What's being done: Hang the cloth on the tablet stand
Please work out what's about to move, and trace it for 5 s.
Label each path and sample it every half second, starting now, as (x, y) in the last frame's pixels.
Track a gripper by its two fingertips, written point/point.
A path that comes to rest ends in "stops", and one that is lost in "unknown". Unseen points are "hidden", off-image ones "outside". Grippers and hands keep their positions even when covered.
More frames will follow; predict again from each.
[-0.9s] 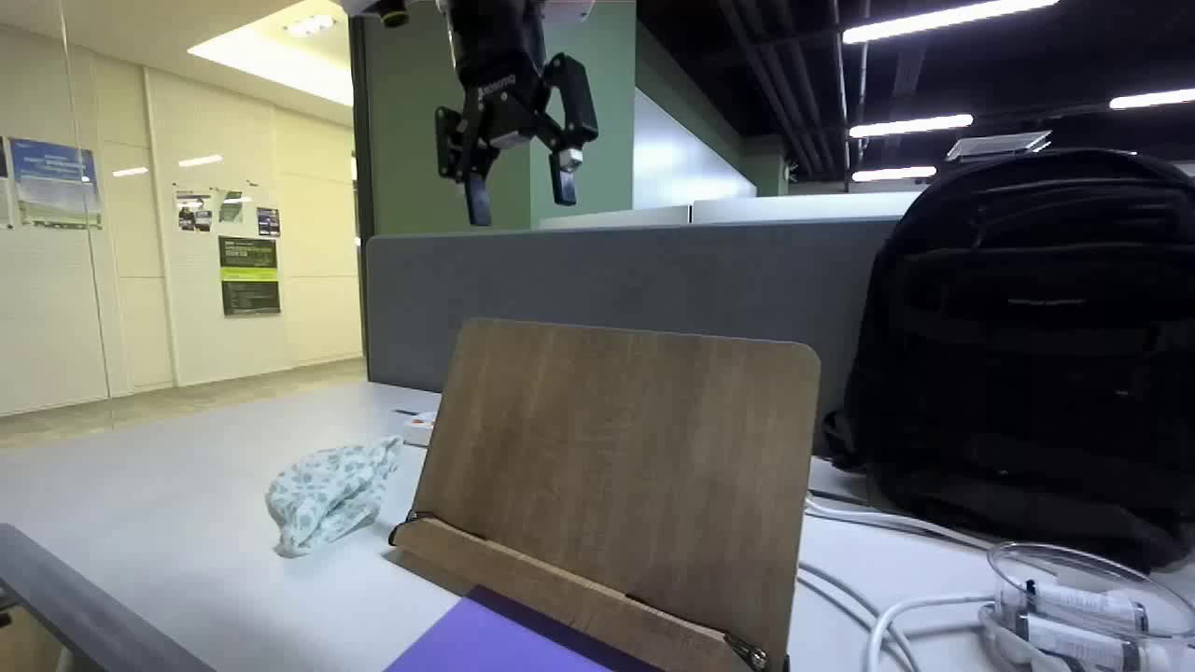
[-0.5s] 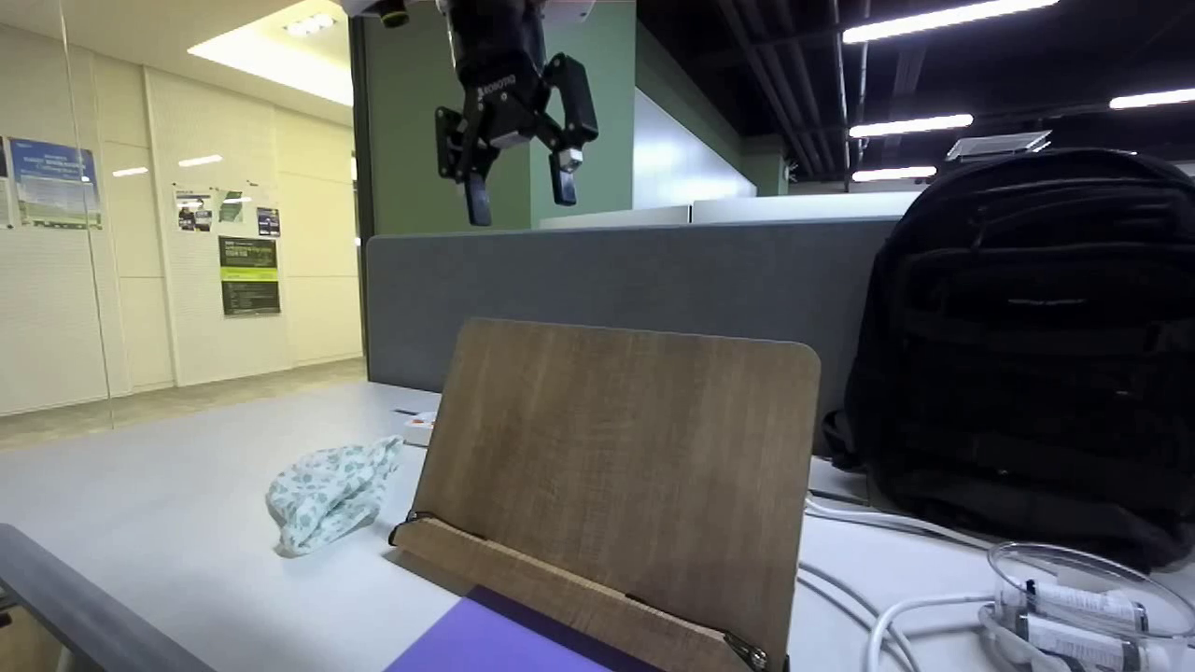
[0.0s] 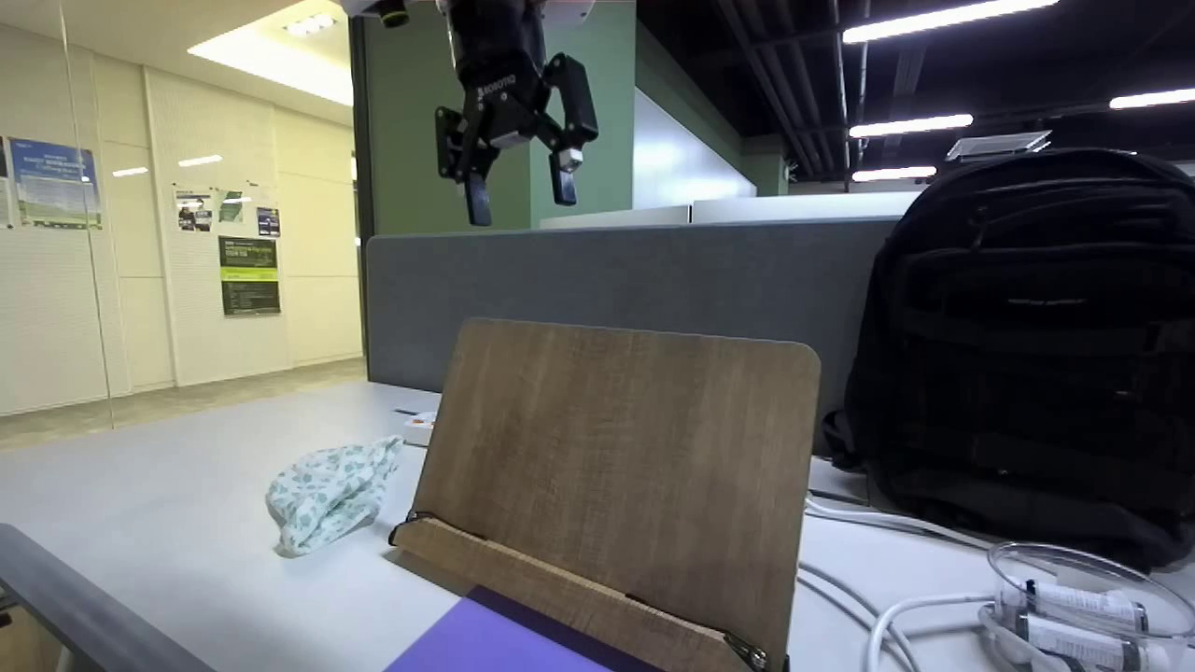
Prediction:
white cloth with green floral print: (332, 493) (332, 493) (332, 493) (332, 493) (332, 493) (332, 493) (332, 493) (332, 493) (333, 492) (335, 490) (344, 464)
gripper: (564, 203)/(485, 223) (564, 203)/(485, 223) (563, 204)/(484, 225) (476, 266)/(391, 279) (374, 339)/(288, 348) (346, 389)/(260, 398) (339, 422)/(248, 433) (324, 477)/(232, 495) (327, 502)/(265, 516) (328, 514)/(311, 518) (333, 454)/(331, 454)

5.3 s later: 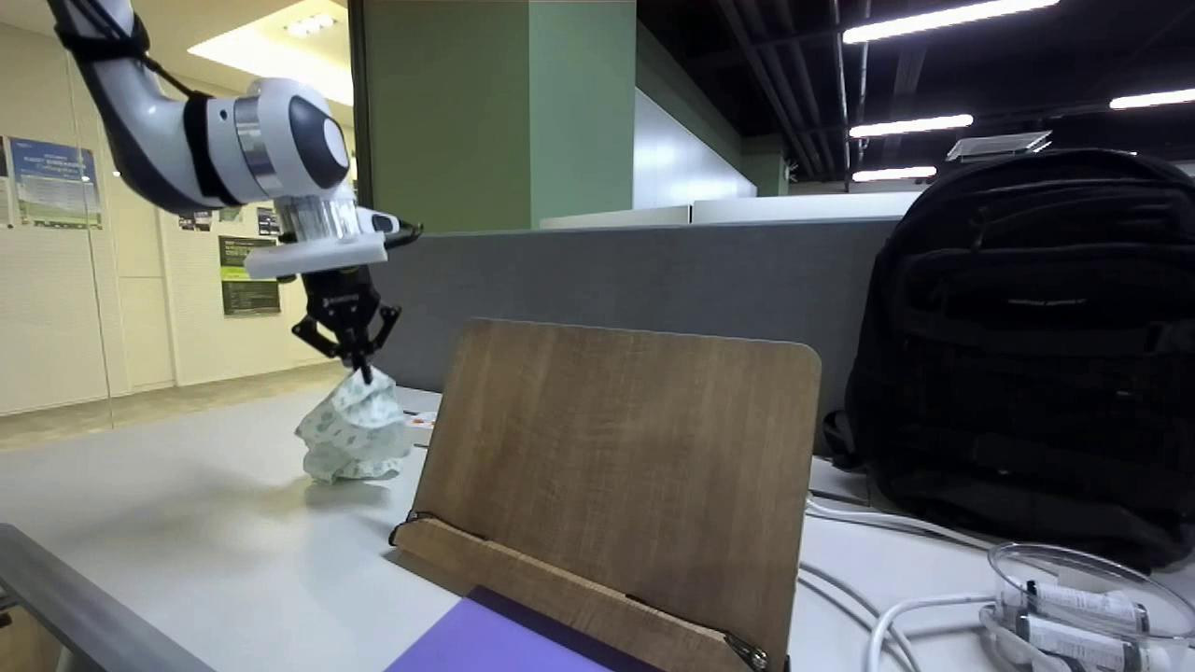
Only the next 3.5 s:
white cloth with green floral print: (355, 431) (452, 320) (463, 302) (498, 287) (538, 270) (566, 264) (557, 303) (558, 376)
gripper: (368, 381)/(366, 381) (450, 250)/(449, 250) (470, 222)/(469, 222) (535, 190)/(534, 191) (601, 156)/(600, 156) (565, 180)/(564, 181) (538, 216)/(531, 220) (527, 217)/(477, 239)

